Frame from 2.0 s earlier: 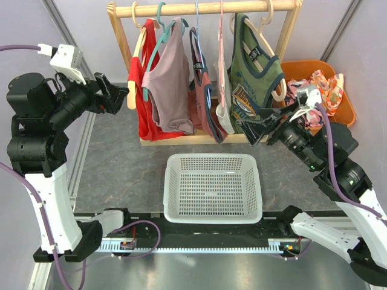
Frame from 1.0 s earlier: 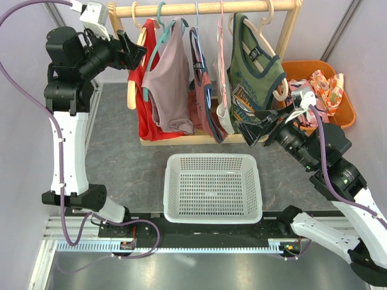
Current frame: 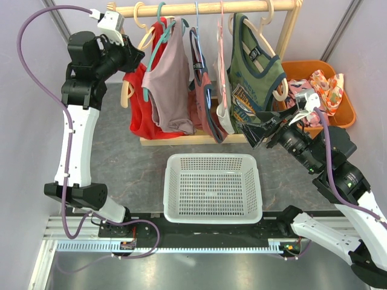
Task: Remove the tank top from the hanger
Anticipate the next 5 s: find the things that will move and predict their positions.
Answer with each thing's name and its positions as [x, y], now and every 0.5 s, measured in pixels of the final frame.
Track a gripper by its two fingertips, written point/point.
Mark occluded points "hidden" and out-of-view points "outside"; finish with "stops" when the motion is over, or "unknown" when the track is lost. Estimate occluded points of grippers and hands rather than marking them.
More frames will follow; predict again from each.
red tank top: [150, 95] [146, 97] [142, 100] [135, 104] [150, 165] [171, 209] [183, 222] [183, 222] [183, 222] [183, 223] [182, 203]
cream hanger: [141, 53] [132, 58] [124, 66] [119, 65] [152, 132] [178, 198] [189, 228] [189, 228] [189, 229] [188, 230] [192, 204]
white plastic basket: [213, 188] [213, 188] [213, 188] [213, 188] [213, 188] [213, 188] [213, 189] [213, 189] [213, 189] [213, 189] [217, 179]
mauve tank top: [170, 86] [171, 86] [172, 86] [182, 86] [187, 86] [190, 87] stops
teal hanger: [160, 50] [161, 50] [162, 50] [181, 51] [186, 51] stops
robot's left gripper: [141, 52]/[144, 53] [132, 41]/[136, 42] [119, 58]/[123, 59] [85, 56]/[91, 59] [55, 82]/[61, 88] [79, 77]/[79, 77] [138, 110]/[147, 120] [152, 130]/[161, 144] stops
robot's right gripper: [238, 122]/[255, 113] [237, 123]/[254, 115] [237, 123]/[254, 115] [234, 125]/[250, 116] [229, 130]/[247, 120] [224, 158]/[232, 138] [210, 182]/[217, 164] [202, 211]/[209, 190] [204, 194]/[214, 175] [202, 202]/[205, 193] [202, 189]/[202, 189]

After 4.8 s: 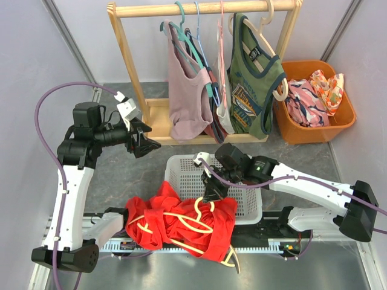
red tank top: [183, 224] [180, 173] [184, 159] [223, 145] [263, 132] [277, 135] [242, 163] [229, 174] [228, 175] [228, 176] [211, 183]
cream hanger: [187, 231] [198, 166] [214, 137] [272, 121] [331, 104] [345, 109] [281, 144] [260, 172] [250, 168] [240, 165] [227, 164]
white plastic basket: [213, 189] [224, 165] [224, 170] [225, 171] [227, 172] [232, 176] [238, 178] [240, 179] [239, 179] [237, 179] [221, 184]
robot's left gripper: [152, 129]/[161, 144] [148, 124]/[159, 141] [139, 110]/[154, 129] [142, 112]/[156, 131] [141, 109]/[155, 128] [142, 110]/[156, 130] [152, 111]/[164, 131] [154, 115]/[166, 134] [154, 119]/[166, 138] [150, 120]/[163, 139] [149, 119]/[162, 138]
robot's right gripper: [204, 199]/[204, 199] [203, 140]/[203, 140] [233, 110]/[233, 110] [341, 57]/[341, 57] outside outside [311, 73]/[311, 73] [233, 120]/[233, 120] [220, 126]/[220, 126] [194, 133]/[194, 133] [185, 137]/[185, 137]

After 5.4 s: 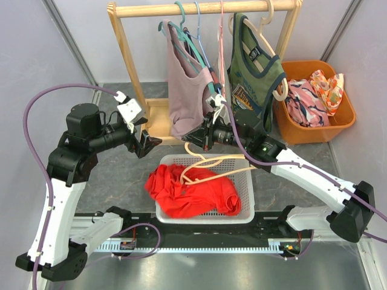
red tank top: [192, 192] [190, 193] [190, 193] [190, 193] [190, 193] [190, 193] [190, 193] [190, 193] [191, 193] [193, 191] [196, 181]
cream hanger: [216, 164] [223, 156] [218, 149] [209, 146] [202, 143] [191, 138] [172, 143] [153, 116] [140, 88] [139, 76] [138, 69]
white plastic basket: [205, 189] [204, 189] [204, 189] [204, 189] [204, 189] [204, 189] [204, 189] [204, 189] [205, 189] [206, 187] [208, 177]
robot's left gripper: [148, 121]/[162, 140] [153, 122]/[166, 143] [173, 135]/[175, 157] [178, 147]/[177, 165] [179, 157]/[179, 159] [167, 138]/[168, 141] [142, 158]/[144, 161] [119, 145]/[122, 148] [126, 105]/[129, 107] [128, 86]/[131, 88] [126, 87]/[129, 88]
robot's right gripper: [184, 137]/[184, 137] [196, 120]/[196, 120] [193, 112]/[193, 112] [188, 106]/[188, 106] [182, 105]/[182, 105] [199, 108]/[209, 94] [225, 135]/[244, 131] [239, 153]/[259, 154] [244, 175]/[260, 176] [244, 177]/[247, 177] [249, 169]/[252, 170]

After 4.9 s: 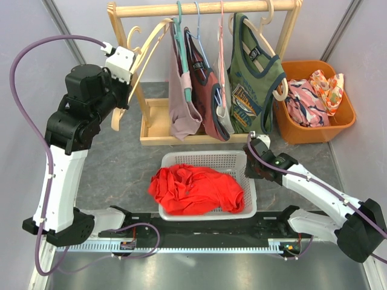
red tank top: [195, 190] [196, 178] [195, 176] [193, 176] stops
cream hanger: [138, 66] [137, 65] [136, 59] [136, 62] [136, 70] [134, 80] [130, 77] [126, 65] [122, 53] [125, 50] [128, 50]
white plastic basket: [207, 185] [208, 173] [207, 171] [204, 170] stops
robot's left gripper: [127, 84]/[131, 86] [122, 91]/[126, 92] [128, 71]/[131, 72] [124, 69]/[127, 70] [119, 88]/[123, 89] [107, 94]/[110, 95] [110, 80]/[112, 80] [89, 73]/[91, 74] [99, 60]/[101, 61] [104, 53]/[106, 54] [114, 50]/[116, 51]
robot's right gripper: [248, 173]/[251, 173] [249, 163]/[252, 164] [250, 163]/[253, 163] [241, 158]/[244, 158] [240, 157]/[249, 157] [238, 152]/[258, 153] [243, 146]/[263, 147] [241, 145]/[260, 145] [239, 143]/[258, 143] stops

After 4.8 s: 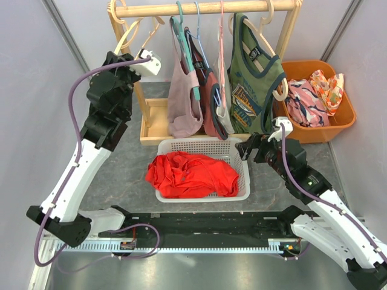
mauve tank top: [184, 88] [184, 88] [184, 88] [184, 88] [184, 88] [184, 88] [183, 86] [184, 85] [189, 81] [191, 80] [205, 84]
teal hanger: [185, 50] [185, 50] [185, 50] [185, 50] [185, 50] [185, 50] [183, 50] [186, 47] [189, 42] [190, 41] [217, 39]
robot's left gripper: [112, 52]/[114, 53] [116, 51]/[117, 52] [109, 52]/[123, 64] [87, 50]/[117, 64] [59, 73]/[99, 84] [73, 79]/[110, 92] [78, 79]/[112, 92] [87, 85]/[118, 98] [88, 88]/[119, 100] [89, 88]/[119, 101] [103, 100]/[132, 115]
robot's right gripper: [237, 144]/[256, 144] [238, 145]/[256, 144] [237, 132]/[256, 131] [214, 99]/[233, 95] [172, 68]/[195, 62] [177, 75]/[196, 70] [192, 76]/[195, 75] [193, 68]/[197, 67] [198, 59]/[202, 58] [200, 59]/[204, 59] [247, 78]/[250, 76]

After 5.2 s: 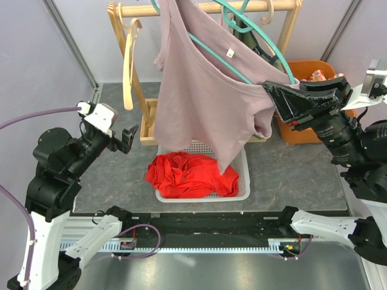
mauve tank top: [212, 86] [197, 134] [198, 143] [198, 155] [197, 164] [196, 164] [196, 167] [196, 169] [196, 171] [196, 168] [197, 166]
teal hanger: [230, 37] [194, 78] [191, 94] [189, 120] [188, 138] [186, 139] [185, 143] [183, 145] [182, 145] [181, 143] [180, 141]
robot's left gripper: [113, 107]/[139, 124] [86, 114]/[117, 135] [123, 98]/[146, 122] [142, 103]/[158, 132] [162, 118]/[168, 143] [169, 135]/[169, 157] [165, 134]/[166, 157] [166, 135]/[168, 157] [166, 142]/[166, 142] [164, 139]/[164, 139] [162, 139]/[162, 139]
robot's right gripper: [263, 79]/[265, 76] [230, 104]/[233, 102] [224, 114]/[227, 111] [221, 136]/[223, 133] [224, 151]/[225, 147] [223, 151]/[224, 147] [219, 154]/[220, 150] [217, 156]/[218, 153] [218, 155]/[219, 151] [219, 144]/[228, 131] [237, 143]/[248, 133]

